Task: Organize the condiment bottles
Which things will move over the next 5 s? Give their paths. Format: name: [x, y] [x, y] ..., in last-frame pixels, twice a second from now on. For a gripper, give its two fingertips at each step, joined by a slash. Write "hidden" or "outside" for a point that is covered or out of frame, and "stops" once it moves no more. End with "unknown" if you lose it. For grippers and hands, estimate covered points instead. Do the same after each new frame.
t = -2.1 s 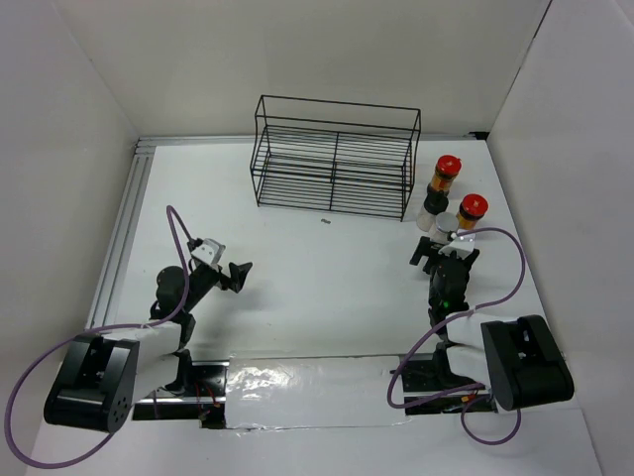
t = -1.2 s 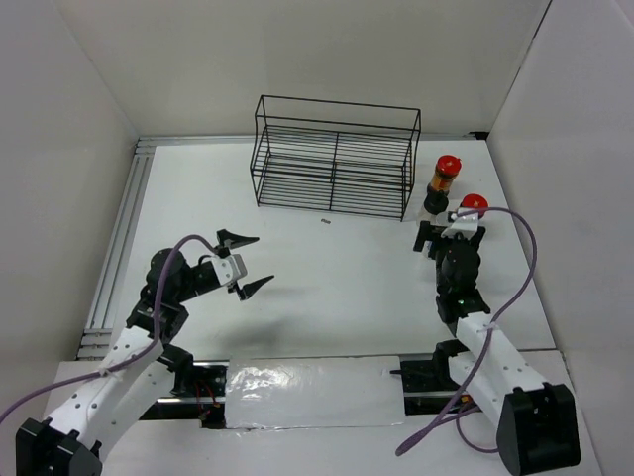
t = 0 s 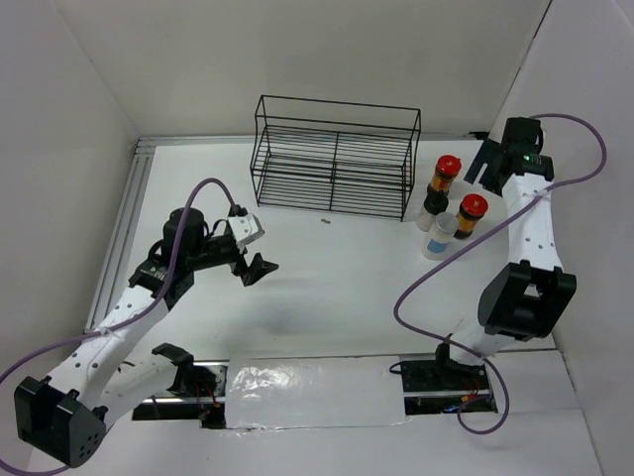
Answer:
red-lidded sauce jar: [470, 216] [470, 216] [470, 216] [474, 211] [466, 157] [400, 135] [387, 146] [397, 148] stops
robot's left gripper: [265, 233]/[278, 265] [263, 236]/[277, 267] [262, 235]/[277, 266] [262, 236]/[277, 266] [261, 235]/[276, 265] [253, 232]/[272, 259] [251, 234]/[270, 261] [251, 236]/[270, 263] [251, 236]/[270, 263] [251, 238]/[270, 264] [227, 236]/[254, 251]
robot's right gripper: [473, 183]/[506, 197] [460, 202]/[491, 215] [457, 212]/[483, 222] [461, 211]/[485, 220] [480, 147]/[510, 154] [365, 141]/[394, 136] [382, 151]/[409, 149] [386, 151]/[412, 152] [380, 144]/[414, 145] [433, 110]/[439, 110] [444, 143]/[475, 156]

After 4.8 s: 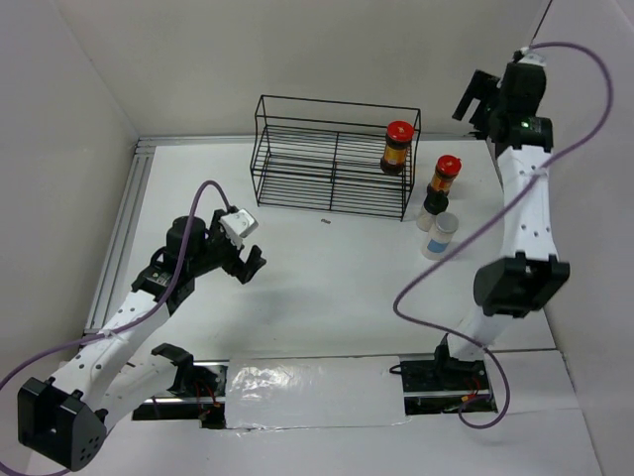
red-lidded sauce jar: [443, 177] [443, 177] [443, 176] [446, 175] [458, 161] [470, 148] [423, 169] [347, 155] [347, 144] [354, 145] [354, 147]
robot's left gripper: [243, 235]/[265, 259] [223, 247]/[251, 259] [221, 246]/[249, 257] [221, 246]/[249, 257] [224, 244]/[251, 256] stops
robot's right gripper: [460, 110]/[495, 124] [441, 151]/[471, 162] [431, 171]/[459, 179] [436, 169]/[458, 174] [449, 157]/[474, 161] [461, 144]/[489, 148] [417, 163]/[444, 159] [334, 163]/[357, 151] [341, 144]/[367, 137] [345, 144]/[371, 140] [346, 145]/[372, 142]

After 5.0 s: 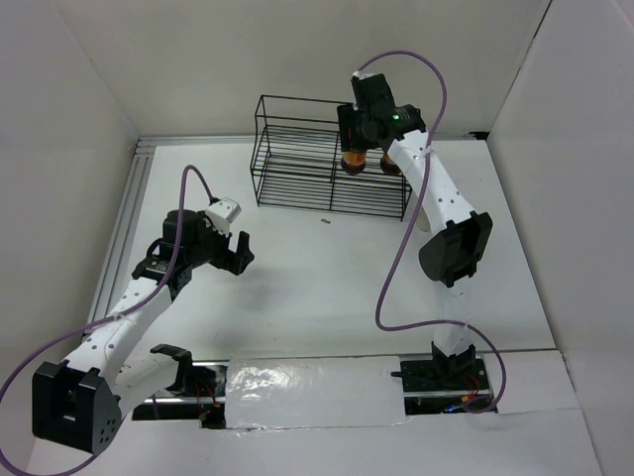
white shaker with blue label and silver lid: hidden hidden [440, 235] hidden hidden hidden [440, 235] [443, 237] [429, 236] [421, 236] [421, 236]
robot's left gripper: [227, 241]/[253, 255] [227, 241]/[253, 255] [229, 238]/[255, 253] [233, 235]/[259, 252] [232, 239]/[257, 255] [232, 238]/[257, 255] [231, 237]/[256, 255] [231, 237]/[256, 254] [240, 236]/[262, 258] [253, 235]/[270, 261] [252, 235]/[269, 261]
robot's right gripper: [346, 145]/[372, 142] [338, 138]/[370, 132] [378, 188]/[406, 188] [415, 249]/[446, 267] [425, 240]/[456, 256] [422, 242]/[455, 249] [420, 249]/[452, 251] [426, 247]/[448, 248] [426, 231]/[448, 228] [416, 239]/[447, 227] [411, 254]/[437, 241]

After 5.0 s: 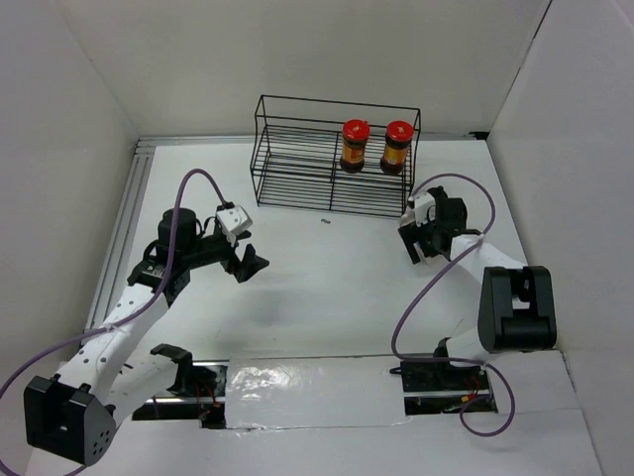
white shaker with blue label and silver lid: [421, 236] [419, 234] [373, 214] [301, 203] [291, 202] [283, 183] [277, 141] [274, 123] [274, 135] [276, 139] [277, 139]
robot's left gripper: [252, 235]/[269, 261] [250, 233]/[268, 260] [267, 241]/[275, 272] [281, 194]/[287, 225] [283, 193]/[287, 215] [281, 184]/[289, 204] [268, 111]/[288, 128] [270, 111]/[290, 124] [270, 124]/[289, 134] stops
robot's right gripper: [411, 254]/[437, 241] [415, 251]/[431, 243] [376, 237]/[390, 222] [297, 223]/[305, 200] [285, 226]/[293, 203] [276, 215]/[294, 180] [324, 185]/[357, 164] [339, 187]/[376, 170] [342, 195]/[378, 178] stops

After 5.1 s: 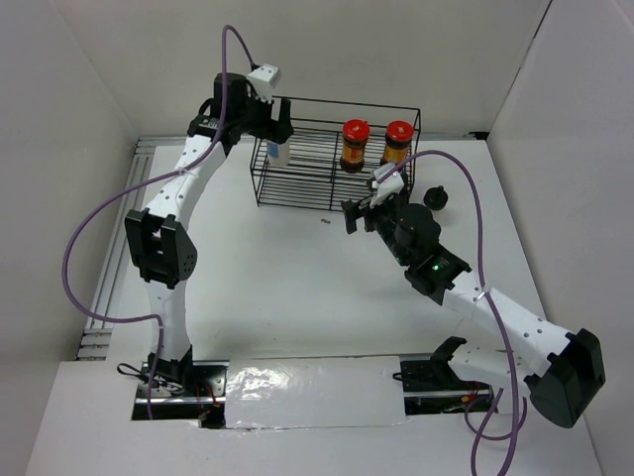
robot's left gripper: [266, 120]/[293, 131] [266, 111]/[292, 124] [268, 83]/[296, 101] [314, 180]/[314, 191] [307, 267]/[306, 281] [304, 261]/[302, 278] [308, 248]/[307, 265] [312, 239]/[312, 255] [312, 238]/[312, 254] [312, 238]/[312, 253] [318, 236]/[317, 252]
robot's right gripper: [342, 200]/[377, 183] [341, 203]/[375, 185] [347, 200]/[382, 184] [398, 208]/[436, 202] [435, 237]/[471, 240] [442, 232]/[472, 223] [427, 225]/[450, 210] [423, 218]/[442, 200] [422, 218]/[435, 202] [422, 220]/[434, 205] [436, 216]/[450, 200]

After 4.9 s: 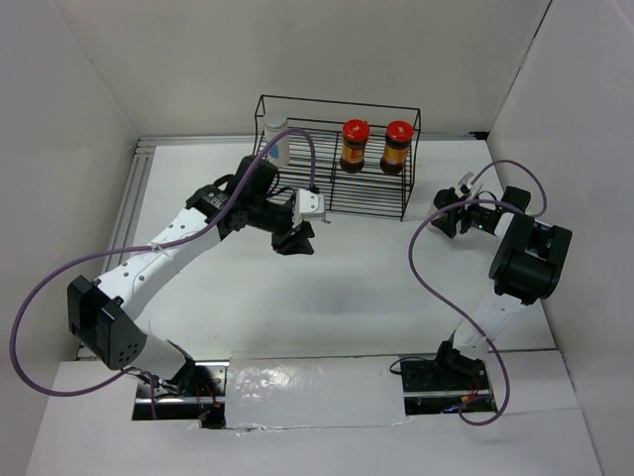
clear bottle with black cap: [442, 208] [448, 196] [410, 200] [375, 203] [362, 199] [359, 194] [350, 199] [341, 194] [321, 151] [311, 134] [313, 142]
robot's left gripper: [314, 236]/[314, 252] [335, 218]/[333, 246] [361, 203]/[358, 234] [365, 188]/[364, 222] [360, 176]/[368, 209] [355, 170]/[364, 202] [355, 178]/[360, 203] [342, 174]/[353, 194] [311, 128]/[333, 142] [298, 111]/[321, 122] [304, 129]/[325, 140]
robot's right gripper: [432, 220]/[445, 205] [437, 210]/[449, 192] [400, 218]/[406, 194] [364, 224]/[365, 198] [350, 217]/[352, 193] [348, 213]/[351, 189] [345, 214]/[348, 191] [347, 210]/[355, 177] [367, 201]/[384, 166] [383, 197]/[405, 166] [394, 205]/[417, 175]

